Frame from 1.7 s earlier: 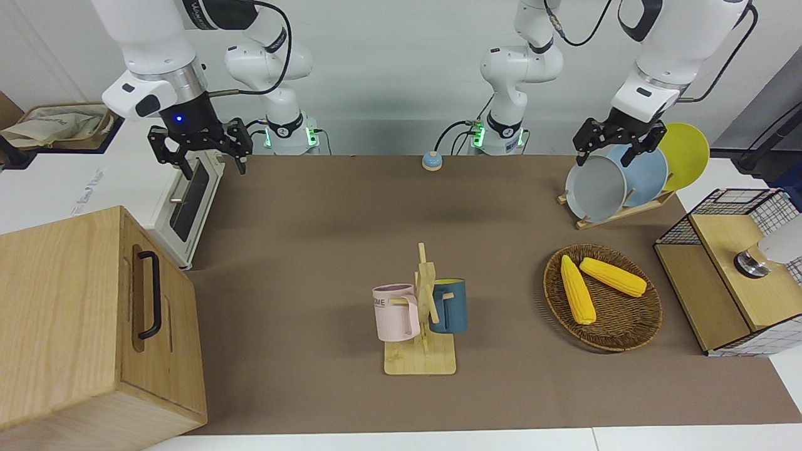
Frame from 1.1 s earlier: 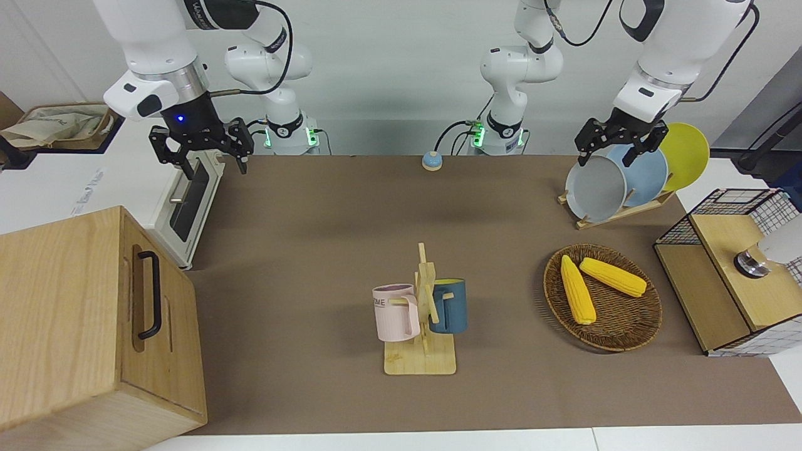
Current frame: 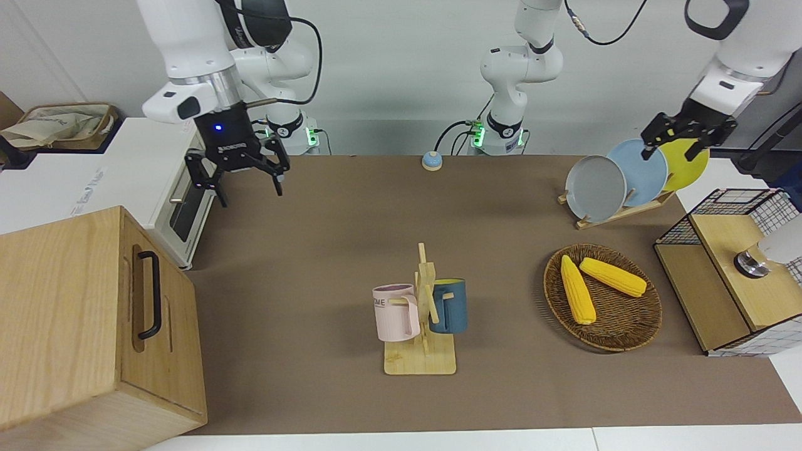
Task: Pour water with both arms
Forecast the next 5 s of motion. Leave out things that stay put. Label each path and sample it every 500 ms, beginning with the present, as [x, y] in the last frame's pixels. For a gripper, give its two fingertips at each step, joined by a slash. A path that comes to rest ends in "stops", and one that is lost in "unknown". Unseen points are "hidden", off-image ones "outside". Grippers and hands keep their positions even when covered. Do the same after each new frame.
left gripper: [226, 207]/[281, 195] [285, 235]/[337, 220] [312, 253]/[356, 236] [336, 270]/[372, 251] [358, 288]/[388, 266] [366, 303]/[389, 281] [373, 309]/[389, 290] [378, 309]/[386, 296] stops
right gripper: [645, 159]/[688, 160] [690, 157]/[736, 166] [719, 165]/[759, 175] [743, 181]/[778, 186] [761, 212]/[792, 200] [766, 229]/[794, 216] [767, 242]/[793, 227] [766, 247]/[791, 233] [768, 250]/[788, 236] stops

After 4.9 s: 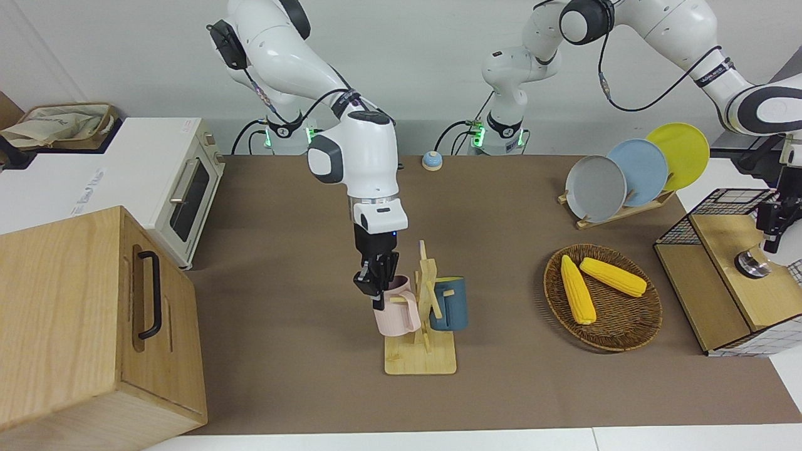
pink mug: [396, 307] [396, 307] [396, 307] [395, 307] [392, 307] [385, 309] [362, 304] [338, 299] [315, 291] [300, 264] [302, 226]
white bottle with metal cap: [779, 248] [779, 248] [779, 248] [779, 248] [781, 247] [785, 243] [785, 232] [785, 221] [782, 208] [763, 189] [729, 174]
left gripper: [378, 309]/[383, 299] [378, 309]/[383, 299] [378, 309]/[383, 299] [378, 309]/[383, 299] [374, 310]/[379, 300] [368, 311]/[374, 302] [343, 307]/[350, 299] [317, 303]/[324, 295] [292, 295]/[300, 288] [277, 266]/[285, 260] [277, 227]/[286, 222]
right gripper: [771, 252]/[787, 238] [771, 252]/[787, 238] [771, 252]/[787, 238] [771, 252]/[787, 238] [772, 251]/[788, 237] [778, 247]/[794, 233] [779, 236]/[795, 222] [780, 223]/[796, 211] [777, 211]/[794, 198] [749, 199]/[772, 184] [703, 187]/[733, 173]

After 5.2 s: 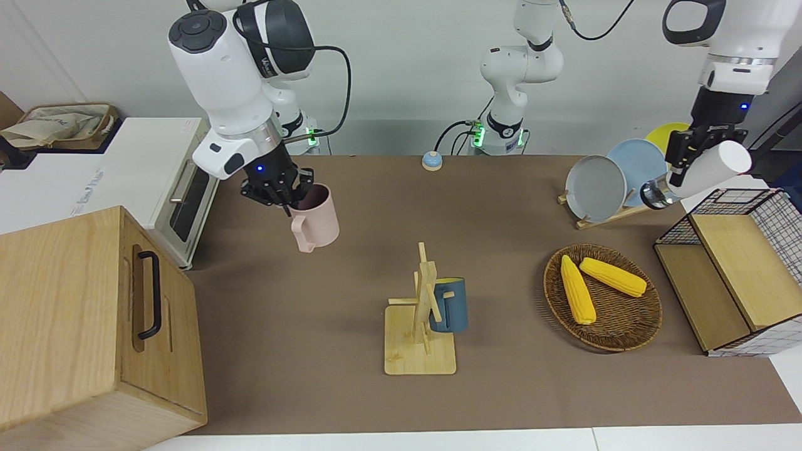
pink mug: [315, 217] [368, 194] [421, 184] [463, 197] [491, 212] [501, 227] [506, 238] stops
white bottle with metal cap: [700, 173] [652, 168] [617, 159] [600, 164] [590, 167] [590, 167] [590, 167] [590, 169] [579, 171] [559, 175] [539, 178]
left gripper: [288, 215]/[297, 212] [346, 191]/[355, 187] [400, 182]/[409, 178] [442, 194]/[452, 191] [472, 208]/[482, 205] [482, 222]/[492, 221] [488, 231]/[500, 231] [480, 230]/[507, 231] [436, 232]/[476, 231] [366, 237]/[410, 231] [296, 242]/[343, 231]
right gripper: [675, 185]/[706, 172] [631, 179]/[659, 167] [598, 169]/[628, 159] [581, 172]/[611, 164] [571, 174]/[601, 167] [571, 175]/[601, 168] [571, 176]/[601, 169] [571, 177]/[601, 170] [561, 179]/[591, 172] [542, 181]/[573, 175] [523, 182]/[554, 178]

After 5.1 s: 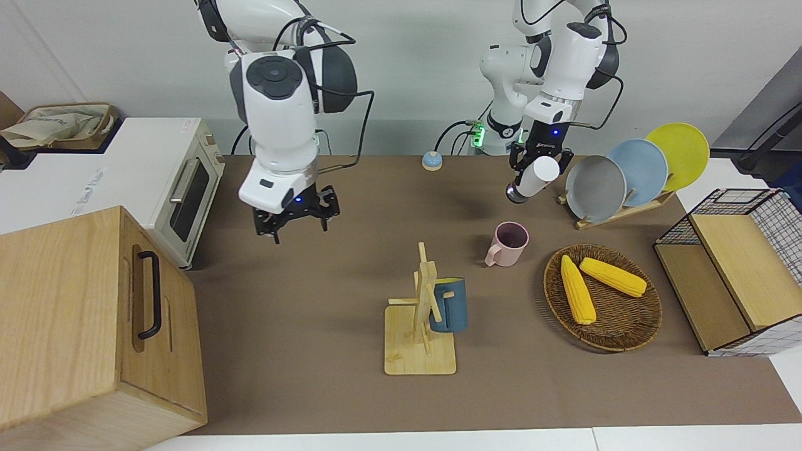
white bottle with metal cap: [534, 179] [521, 183] [516, 187] [516, 188] [516, 190] [515, 192] [515, 193] [513, 196] stops
left gripper: [277, 243]/[326, 231] [228, 227]/[280, 219] [187, 196]/[241, 191] [183, 179]/[237, 175] [187, 178]/[240, 173] [192, 176]/[244, 172] stops
right gripper: [518, 183]/[549, 179] [505, 185]/[537, 183] [500, 187]/[534, 186] [499, 189]/[534, 187] [499, 190]/[533, 188] [499, 190]/[532, 189] [498, 190]/[531, 189] [496, 193]/[528, 192] [495, 196]/[526, 197] stops

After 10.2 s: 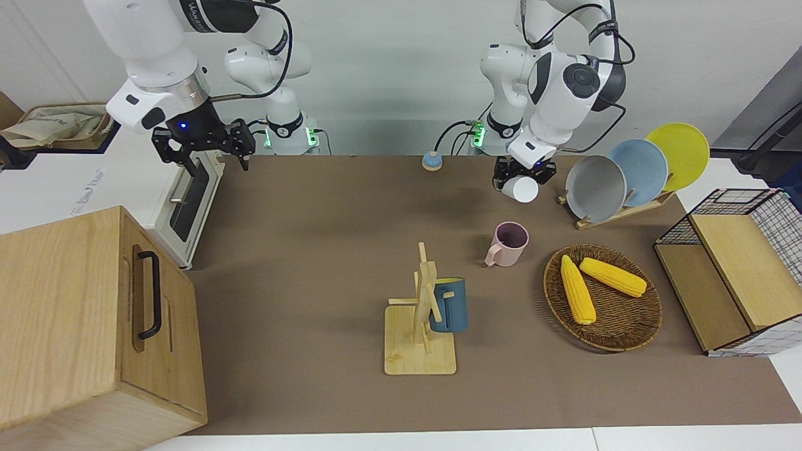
white bottle with metal cap: [519, 188] [532, 187] [544, 187] [585, 187] [648, 189] [714, 197] [767, 205] [783, 216] [789, 227] [784, 232] [780, 237]
right gripper: [501, 188]/[536, 187] [513, 190]/[548, 187] [526, 192]/[560, 187] [565, 196]/[598, 187] [626, 201]/[658, 189] [692, 207]/[723, 194] [748, 213]/[776, 200] [770, 221]/[793, 207] [778, 228]/[798, 215] [773, 233]/[794, 220] [767, 238]/[790, 224]

